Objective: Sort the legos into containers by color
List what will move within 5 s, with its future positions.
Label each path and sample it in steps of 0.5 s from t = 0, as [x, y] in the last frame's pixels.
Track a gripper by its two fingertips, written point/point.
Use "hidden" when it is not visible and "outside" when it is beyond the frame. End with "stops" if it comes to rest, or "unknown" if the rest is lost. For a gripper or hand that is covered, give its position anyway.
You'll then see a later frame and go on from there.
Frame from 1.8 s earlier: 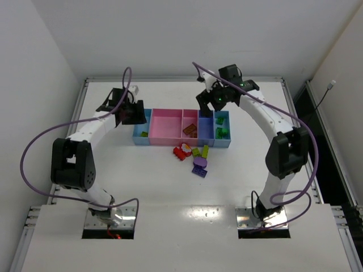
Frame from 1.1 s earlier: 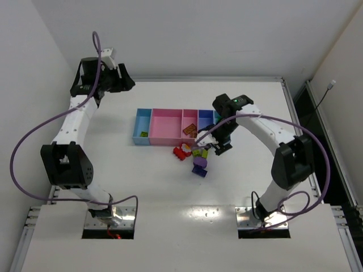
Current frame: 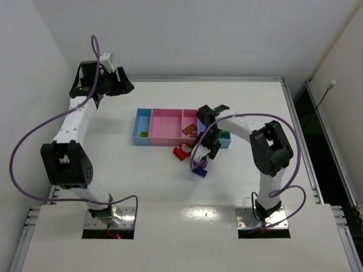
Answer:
long lime green brick: hidden hidden hidden [162, 115] [149, 114] [140, 118] [140, 127] [142, 129] [142, 128] hidden hidden
robot's left gripper: [122, 88]/[133, 87] [120, 89]/[133, 88] [121, 90]/[133, 89] [108, 98]/[123, 95] [65, 102]/[83, 92] [68, 104]/[86, 95] [70, 103]/[89, 95] [76, 103]/[94, 97] [150, 114]/[158, 129] [190, 154]/[184, 166] [203, 152]/[194, 161]
robot's right gripper: [210, 153]/[200, 148] [207, 154]/[202, 151] [207, 156]/[203, 153] [185, 132]/[183, 127] [144, 110]/[147, 108] [137, 118]/[141, 117] [139, 124]/[144, 123] [139, 126]/[146, 121] [198, 97]/[213, 90] [262, 107]/[282, 105] [269, 116]/[290, 116]

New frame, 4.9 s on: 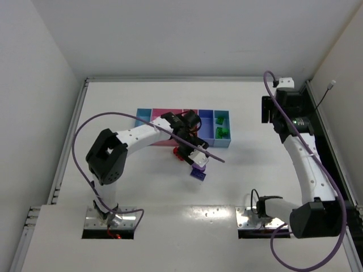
small lime green brick: hidden hidden hidden hidden hidden hidden [196, 139] [165, 130] [143, 127] [142, 130] [141, 132]
robot's left gripper: [201, 152]/[192, 160] [206, 153]/[194, 163] [209, 151]/[197, 160] [205, 151]/[194, 160] [200, 152]/[192, 158] [200, 154]/[195, 158] [210, 159]/[206, 167] [161, 107]/[167, 112] [141, 120]/[147, 120] [140, 122]/[145, 121] [138, 113]/[150, 113]
robot's right gripper: [269, 115]/[290, 114] [269, 117]/[289, 117] [269, 117]/[290, 117] [269, 120]/[288, 120] [269, 120]/[288, 121] [268, 120]/[287, 121] [259, 121]/[277, 122] [239, 114]/[254, 112] [230, 107]/[248, 102] [230, 109]/[248, 103] [216, 127]/[226, 114]

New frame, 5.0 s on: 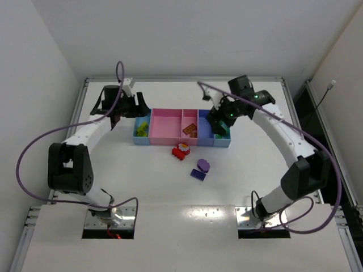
round purple brick: [204, 165] [204, 165] [204, 165] [204, 165] [204, 165] hidden hidden [207, 132] [204, 131] stops
robot's left gripper: [137, 110]/[149, 110] [96, 85]/[111, 82] [95, 93]/[109, 91] [93, 96]/[108, 93] [93, 97]/[109, 94] [90, 98]/[107, 95] [96, 101]/[112, 99] [99, 97]/[116, 95] [98, 97]/[115, 96] [105, 98]/[121, 97] [105, 96]/[123, 96]
robot's right gripper: [212, 133]/[220, 118] [201, 167]/[201, 151] [196, 169]/[205, 157] [199, 165]/[209, 154] [198, 168]/[208, 157] [201, 168]/[205, 163] [197, 151]/[203, 144] [201, 126]/[209, 123] [198, 129]/[212, 124] [195, 155]/[202, 140] [198, 190]/[204, 175]

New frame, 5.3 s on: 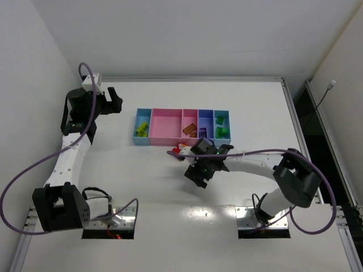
flat dark purple brick: hidden hidden [198, 175] hidden hidden [209, 125] stops
robot's left gripper: [104, 99]/[122, 99] [103, 100]/[121, 100] [102, 101]/[120, 101] [105, 96]/[122, 97] [107, 90]/[124, 91] [107, 93]/[125, 94] [139, 107]/[150, 119] [179, 162]/[175, 172] [185, 153]/[179, 165] [185, 147]/[179, 162] [187, 142]/[179, 157]
robot's right gripper: [198, 185]/[205, 171] [196, 183]/[203, 169] [196, 175]/[198, 171] [181, 135]/[185, 130] [200, 122]/[205, 121] [202, 120]/[214, 120] [200, 113]/[213, 110] [242, 102]/[257, 104] [245, 107]/[259, 110] [245, 110]/[259, 112] [244, 113]/[258, 116]

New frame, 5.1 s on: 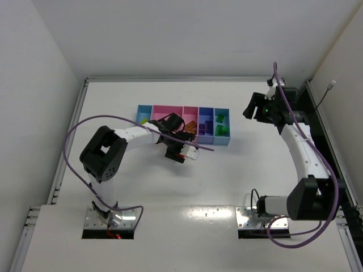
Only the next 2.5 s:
rectangular red brick: [179, 154] [178, 156] [176, 138] [177, 104] [173, 117] [170, 129]
rounded red flower brick: hidden hidden hidden [177, 97] hidden [163, 116]
robot's left gripper: [187, 143]/[179, 158] [183, 150]/[177, 162] [182, 127]/[181, 142] [170, 97]/[178, 108] [165, 109]/[174, 119] [154, 78]/[170, 85]
robot's right gripper: [244, 113]/[258, 116] [245, 114]/[258, 116] [244, 114]/[257, 117] [242, 113]/[255, 117] [241, 112]/[255, 116] [237, 114]/[251, 115]

